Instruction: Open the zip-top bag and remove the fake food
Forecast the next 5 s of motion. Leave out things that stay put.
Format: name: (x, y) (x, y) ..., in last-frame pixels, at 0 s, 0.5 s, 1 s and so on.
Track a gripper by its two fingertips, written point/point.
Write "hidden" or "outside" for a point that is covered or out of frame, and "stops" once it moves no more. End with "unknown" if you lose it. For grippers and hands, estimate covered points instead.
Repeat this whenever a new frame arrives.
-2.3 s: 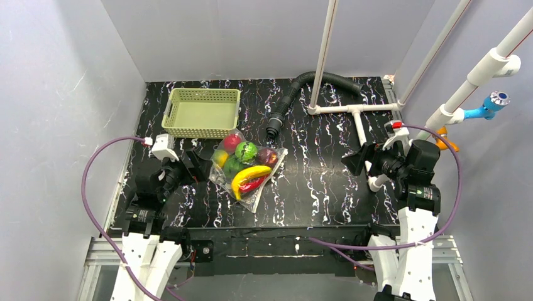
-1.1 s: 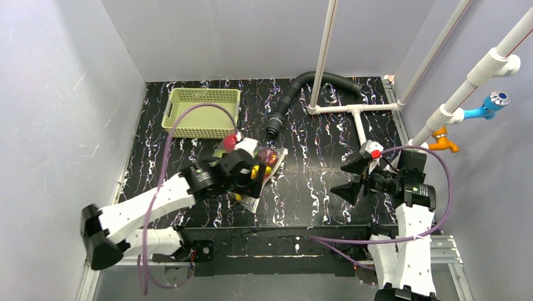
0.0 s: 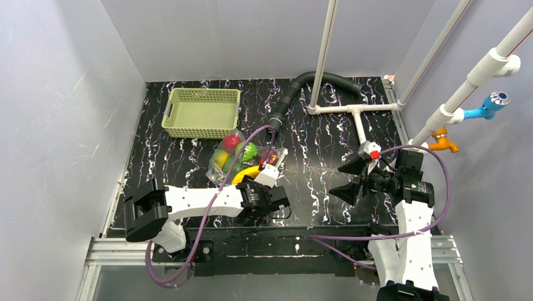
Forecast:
clear zip-top bag of fake food: (246, 168) (246, 168) (246, 168) (246, 168) (246, 168) (246, 168) (245, 168) (244, 167) (252, 167) (285, 165) (303, 165)
robot's left gripper: (242, 195)/(257, 201) (241, 197)/(256, 202) (242, 195)/(258, 200) (240, 193)/(258, 197) (229, 189)/(255, 193) (225, 186)/(251, 188) (223, 188)/(249, 189) (223, 188)/(249, 189) (219, 185)/(245, 188) (224, 177)/(248, 186) (239, 172)/(260, 191)
robot's right gripper: (329, 189)/(338, 169) (329, 190)/(337, 170) (321, 206)/(324, 184) (305, 196)/(308, 176) (287, 176)/(295, 164) (277, 161)/(291, 158) (272, 159)/(280, 161) (273, 157)/(273, 158) (279, 152)/(280, 152) (289, 147)/(290, 146) (307, 148)/(307, 147)

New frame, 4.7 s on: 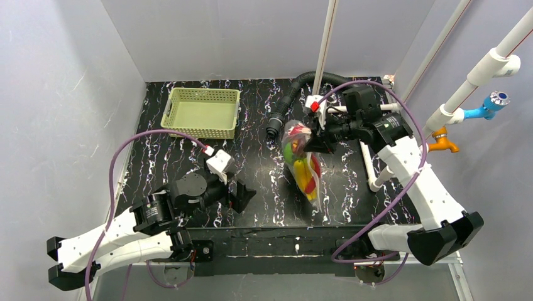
clear zip-top bag of fake food: (303, 165) (303, 165) (305, 176) (301, 186) (299, 188) (298, 188) (297, 189) (292, 187) stops
robot's left gripper: (235, 174)/(257, 190) (246, 170)/(265, 192) (275, 158)/(291, 184) (288, 157)/(302, 180) (287, 161)/(300, 183) (284, 162)/(298, 184) (291, 171)/(292, 172) (282, 173)/(282, 174) (282, 174)/(283, 174) (282, 174)/(283, 175) (265, 164)/(280, 183)
robot's right gripper: (303, 147)/(304, 146) (313, 144)/(313, 143) (310, 158)/(310, 157) (305, 169)/(304, 168) (302, 171)/(302, 170) (299, 174)/(298, 173) (298, 175)/(298, 173) (294, 181)/(290, 162) (284, 168)/(283, 158) (283, 163)/(283, 163) (284, 166)/(284, 166)

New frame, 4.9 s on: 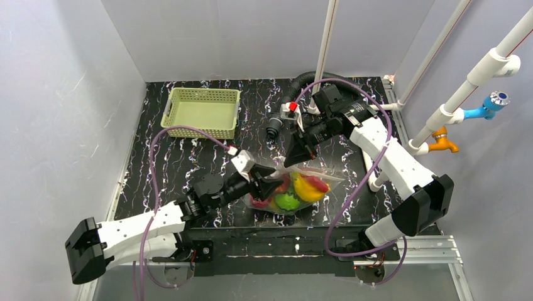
robot's left gripper: (276, 170)/(283, 179) (258, 162)/(271, 178) (261, 166)/(272, 183) (262, 166)/(273, 182) (262, 165)/(272, 181) (275, 169)/(280, 177) (281, 173)/(282, 177) (281, 177)/(281, 178) (276, 174)/(276, 174) (272, 172)/(272, 172) (266, 171)/(266, 171)
robot's right gripper: (283, 163)/(283, 163) (283, 173)/(283, 173) (282, 178)/(282, 178) (282, 180)/(282, 180) (282, 181)/(282, 181) (282, 182)/(282, 182) (282, 182)/(282, 182) (283, 183)/(283, 183) (284, 180)/(284, 180) (287, 177)/(287, 177) (297, 168)/(297, 168)

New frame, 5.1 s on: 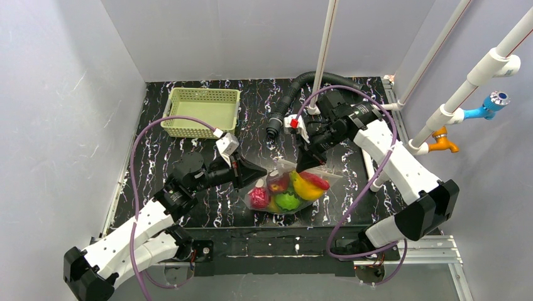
clear zip-top bag of fake food: (289, 188) (294, 185) (295, 185) (295, 185) (294, 184) (289, 181) (286, 179) (282, 179) (278, 178) (276, 178) (273, 178)
robot's left gripper: (267, 171)/(267, 171) (261, 169)/(261, 169) (257, 168)/(257, 169) (278, 160)/(287, 175) (294, 162)/(298, 172) (287, 161)/(287, 161) (278, 158)/(278, 158) (271, 160)/(271, 160) (263, 159)/(264, 160) (258, 158)/(258, 159) (254, 158)/(254, 158)
robot's right gripper: (296, 169)/(296, 169) (302, 164)/(302, 164) (307, 164)/(307, 164) (304, 167)/(304, 167) (303, 167)/(303, 167) (303, 166)/(303, 165) (306, 164)/(306, 164) (307, 164)/(307, 164) (312, 164)/(312, 164) (315, 164)/(315, 164) (319, 164)/(319, 164)

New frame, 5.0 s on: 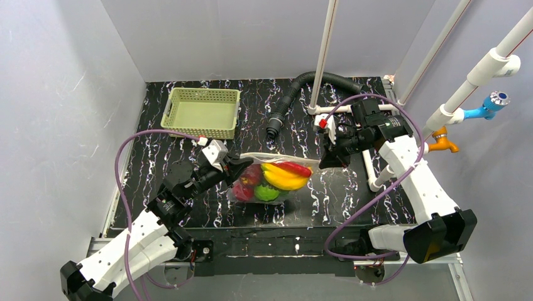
clear zip-top bag of fake food: (273, 178) (272, 179) (270, 179) (269, 182) (270, 186) (270, 186) (270, 186) (269, 186) (273, 179) (286, 163) (291, 157)
robot's left gripper: (252, 158)/(253, 158) (253, 159)/(254, 159) (258, 159)/(259, 160) (261, 165)/(262, 166) (263, 171)/(263, 172) (265, 171)/(265, 171) (265, 171)/(265, 172) (262, 168)/(262, 169) (252, 154)/(263, 169) (242, 152)/(260, 164) (255, 167)/(269, 159)
robot's right gripper: (320, 164)/(320, 164) (320, 169)/(320, 169) (320, 177)/(322, 164) (313, 175)/(312, 155) (288, 171)/(288, 153) (279, 168)/(278, 156) (275, 171)/(275, 161) (273, 174)/(273, 173) (284, 154)/(284, 154) (300, 125)/(300, 125) (291, 145)/(291, 145)

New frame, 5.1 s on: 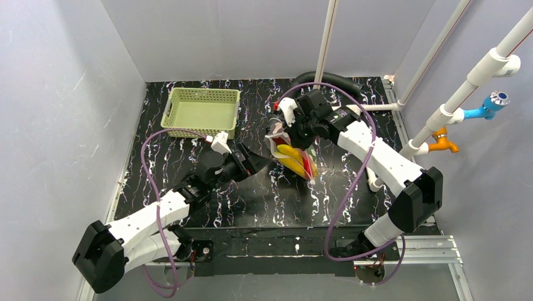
clear zip-top bag of fake food: (292, 155) (290, 156) (289, 156) (288, 157) (285, 161) (282, 166) stops
robot's left gripper: (254, 166)/(269, 159) (261, 162)/(270, 155) (269, 157)/(272, 154) (268, 155)/(269, 154) (253, 170)/(254, 170) (249, 175)/(250, 174) (248, 178)/(249, 178) (246, 183)/(257, 178) (250, 183)/(260, 183) (268, 179)/(276, 180) (278, 179)/(287, 179)
robot's right gripper: (293, 144)/(293, 144) (287, 147)/(287, 147) (286, 148)/(286, 148) (290, 147)/(290, 147) (287, 150)/(287, 150) (281, 158)/(281, 158) (280, 159)/(280, 159) stops

